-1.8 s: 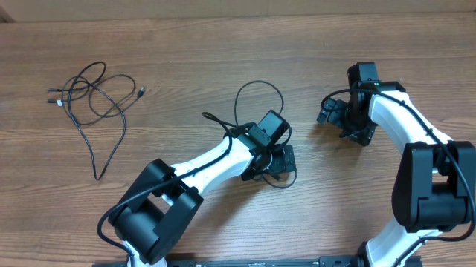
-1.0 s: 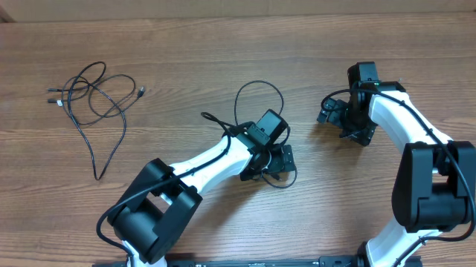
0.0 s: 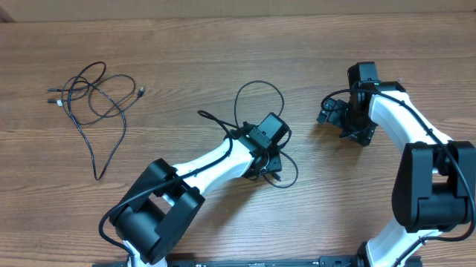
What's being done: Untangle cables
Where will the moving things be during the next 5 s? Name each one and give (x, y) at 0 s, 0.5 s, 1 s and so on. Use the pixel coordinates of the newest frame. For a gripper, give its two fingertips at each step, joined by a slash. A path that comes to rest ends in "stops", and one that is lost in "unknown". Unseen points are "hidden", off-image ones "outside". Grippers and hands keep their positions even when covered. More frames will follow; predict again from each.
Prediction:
short black USB cable: (266, 136) (264, 136) (257, 136) (254, 136) (255, 136) (261, 134) (263, 134) (263, 134) (244, 121) (221, 105) (187, 90)
robot's left gripper: (258, 168)/(274, 165) (262, 166)/(267, 165) (229, 159)/(229, 159) (216, 165)/(234, 164) (230, 163)/(230, 163) (240, 151)/(240, 151) (247, 160)/(254, 160) (249, 160)/(260, 159) (250, 163)/(250, 163) (195, 108)/(195, 108) (74, 38)/(74, 37)

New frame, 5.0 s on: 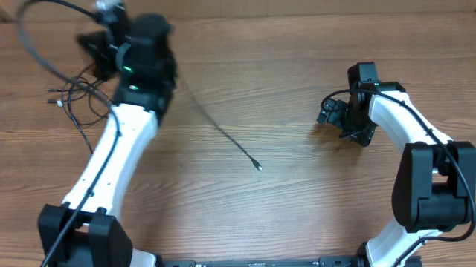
short black USB cable: (187, 90) (52, 93) (95, 99) (109, 111) (111, 115) stops
long black cable: (90, 115) (76, 116) stops
robot's left gripper: (74, 38)/(74, 37) outside (49, 81)/(49, 81) (59, 91)/(90, 77) (96, 96)/(133, 81) stops
robot's right gripper: (322, 122)/(351, 138) (322, 122)/(351, 138) (322, 122)/(351, 138) (322, 122)/(351, 138) (322, 122)/(352, 138) (322, 122)/(351, 138) (322, 122)/(351, 138) (329, 104)/(360, 121) (351, 84)/(385, 102) (379, 94)/(416, 110) (374, 93)/(411, 110)

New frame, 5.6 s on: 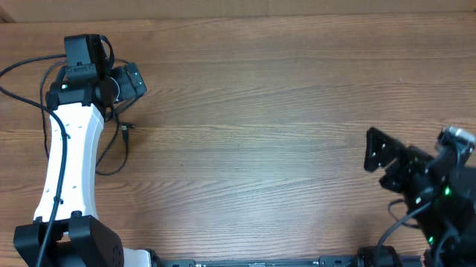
robot's right gripper: (370, 136)/(406, 151) (364, 178)/(399, 189) (353, 190)/(386, 195) (345, 189)/(377, 196) (346, 188)/(379, 194) (350, 158)/(382, 158) (338, 148)/(367, 146) (334, 151)/(362, 151) (336, 150)/(366, 150) (332, 154)/(373, 146) (332, 155)/(373, 146)

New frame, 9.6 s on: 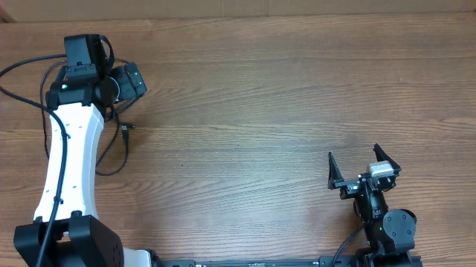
robot's left gripper: (99, 96)/(136, 81) (89, 89)/(128, 73) (53, 89)/(102, 69) (74, 135)/(120, 116) (84, 229)/(131, 210) (82, 226)/(129, 207) (81, 221)/(128, 205) (59, 169)/(108, 157) (93, 157)/(132, 145) (115, 162)/(151, 152) (124, 160)/(160, 153)

